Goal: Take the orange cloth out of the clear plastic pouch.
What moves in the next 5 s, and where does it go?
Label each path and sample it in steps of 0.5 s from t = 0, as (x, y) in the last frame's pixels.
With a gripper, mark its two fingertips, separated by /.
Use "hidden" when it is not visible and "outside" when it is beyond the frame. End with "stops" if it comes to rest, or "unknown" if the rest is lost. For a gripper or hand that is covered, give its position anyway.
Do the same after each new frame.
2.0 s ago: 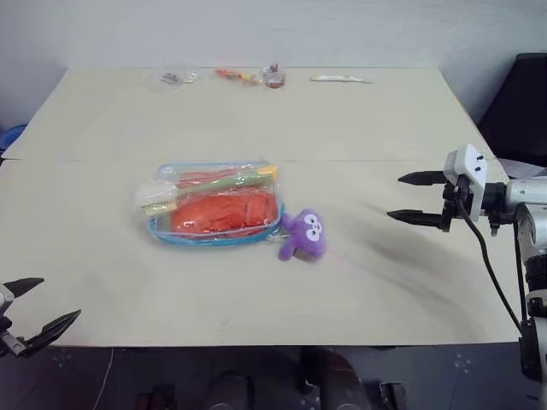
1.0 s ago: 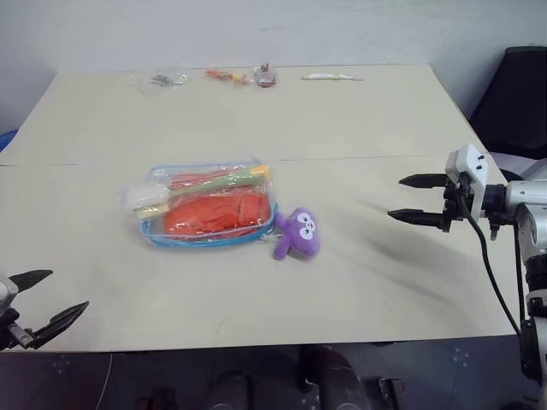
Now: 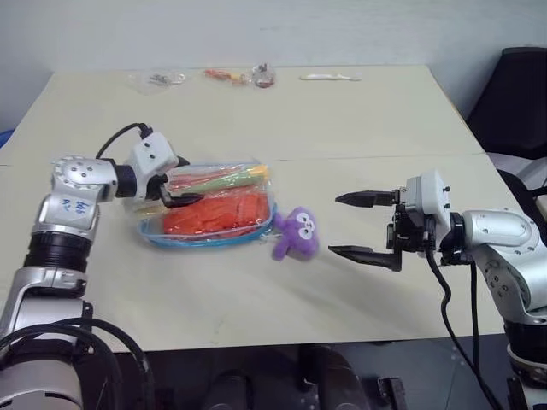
green brush in plastic wrap: (197, 188) (190, 184) (125, 196) (110, 201) (109, 202) (109, 202) (20, 244) (13, 256) stops
left gripper: (190, 163)/(204, 196) (191, 175)/(196, 184) (66, 185)/(68, 190) (42, 205)/(44, 208) (91, 197)/(93, 201) (126, 191)/(127, 196) (23, 233)/(25, 238) (1, 202)/(15, 217) (76, 172)/(108, 202) (185, 205)/(192, 249) (196, 203)/(205, 248)
right gripper: (334, 199)/(327, 248) (336, 195)/(327, 243) (313, 191)/(309, 241) (302, 191)/(299, 240) (301, 189)/(298, 239) (303, 186)/(297, 237) (293, 195)/(295, 248) (297, 198)/(300, 250) (305, 208)/(304, 256) (310, 224)/(304, 269) (291, 228)/(285, 262)

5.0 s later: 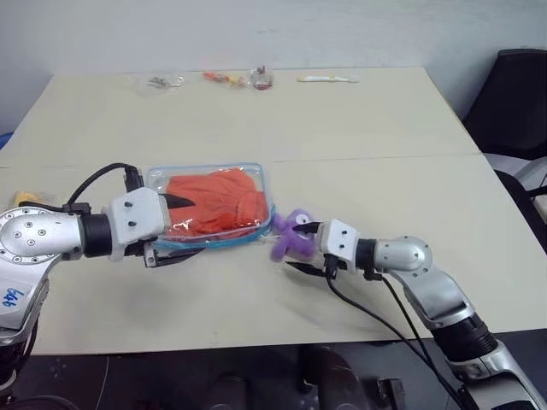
clear plastic pouch with blue trim: (209, 205) (205, 206) (202, 207) (200, 208) (199, 207) (197, 207) (195, 205) (195, 203) (196, 203) (196, 202) (213, 210)
orange cloth: (215, 204) (213, 205) (210, 205) (208, 207) (206, 206) (205, 206) (203, 205) (202, 203) (203, 203) (203, 202) (220, 209)
purple plush toy: (296, 235) (275, 247) (255, 260) (235, 272) (234, 271) (234, 274) (234, 275) (235, 271) (239, 262) (240, 260) (127, 266)
left gripper: (196, 203)/(205, 248) (209, 210)/(216, 256) (221, 216)/(227, 265) (229, 219)/(233, 271) (217, 233)/(225, 279) (204, 251)/(219, 290) (195, 267)/(223, 286) (199, 271)/(227, 285) (214, 269)/(240, 273) (235, 271)/(238, 274) (110, 273)/(115, 277)
right gripper: (291, 228)/(285, 262) (270, 243)/(264, 268) (249, 257)/(243, 274) (228, 272)/(223, 281) (237, 268)/(232, 290) (255, 218)/(251, 246) (247, 212)/(249, 236) (240, 219)/(243, 232) (243, 224)/(246, 230) (243, 225)/(246, 230) (269, 228)/(272, 232)

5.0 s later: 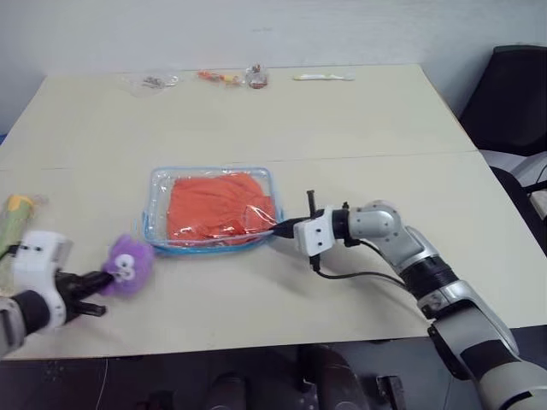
clear plastic pouch with blue trim: (213, 210) (227, 214) (229, 214) (232, 214) (235, 213) (235, 214) (235, 214) (235, 214) (238, 210) (252, 210) (255, 209)
orange cloth: (220, 209) (232, 213) (235, 213) (237, 213) (240, 212) (240, 213) (240, 214) (240, 214) (243, 209) (257, 208) (260, 208)
purple plush toy: (127, 266) (122, 253) (127, 255) (132, 257) (138, 261) (138, 261) (139, 261) (140, 261) (155, 257) (177, 253) (178, 252)
left gripper: (110, 273)/(115, 277) (103, 261)/(108, 266) (140, 246)/(147, 269) (176, 230)/(186, 272) (192, 237)/(197, 248) (191, 225)/(200, 252) (192, 219)/(197, 240) (194, 230)/(193, 240) (192, 197)/(195, 202) (213, 205)/(215, 208) (219, 207)/(222, 211)
right gripper: (269, 228)/(272, 232) (287, 226)/(290, 234) (298, 234)/(299, 257) (309, 243)/(309, 280) (307, 243)/(306, 280) (305, 243)/(304, 281) (304, 241)/(301, 277) (304, 238)/(301, 274) (288, 229)/(279, 260) (258, 234)/(256, 245) (262, 227)/(258, 247)

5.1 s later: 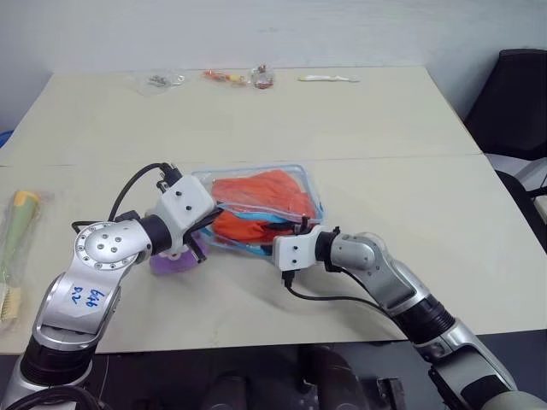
clear plastic pouch with blue trim: (256, 209) (255, 208) (254, 207) (260, 204) (281, 196) (290, 196) (291, 206) (290, 212) (298, 190) (304, 175) (304, 175)
orange cloth: (261, 208) (259, 206) (259, 204) (262, 213) (264, 240) (262, 260) (269, 271) (315, 246) (389, 177) (438, 150) (474, 151)
purple plush toy: (178, 252) (177, 252) (178, 253) (182, 249) (195, 228) (203, 211) (205, 215) (193, 226) (180, 251) (178, 259) (179, 250)
left gripper: (220, 208)/(223, 211) (223, 207)/(226, 210) (226, 207)/(229, 211) (229, 204)/(231, 207) (245, 178)/(248, 182) (254, 162)/(257, 166) (250, 173)/(254, 177) (245, 203)/(248, 207) (225, 212)/(241, 232) (213, 201)/(235, 234) (213, 194)/(230, 230)
right gripper: (262, 225)/(259, 247) (260, 216)/(254, 242) (260, 217)/(254, 233) (265, 230)/(263, 238) (282, 252)/(273, 268) (288, 271)/(280, 291) (299, 279)/(295, 298) (345, 230)/(339, 246) (412, 148)/(408, 155) (459, 123)/(455, 127) (495, 124)/(492, 127)

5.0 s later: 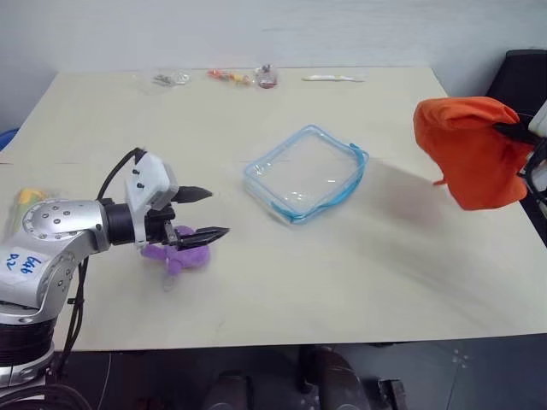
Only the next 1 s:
orange cloth: (474, 151) (441, 219) (443, 227)
left gripper: (213, 194)/(230, 230) (231, 204)/(244, 246) (217, 212)/(227, 254)
right gripper: (495, 124)/(492, 127) (442, 228)/(447, 232) (445, 245)/(432, 283)

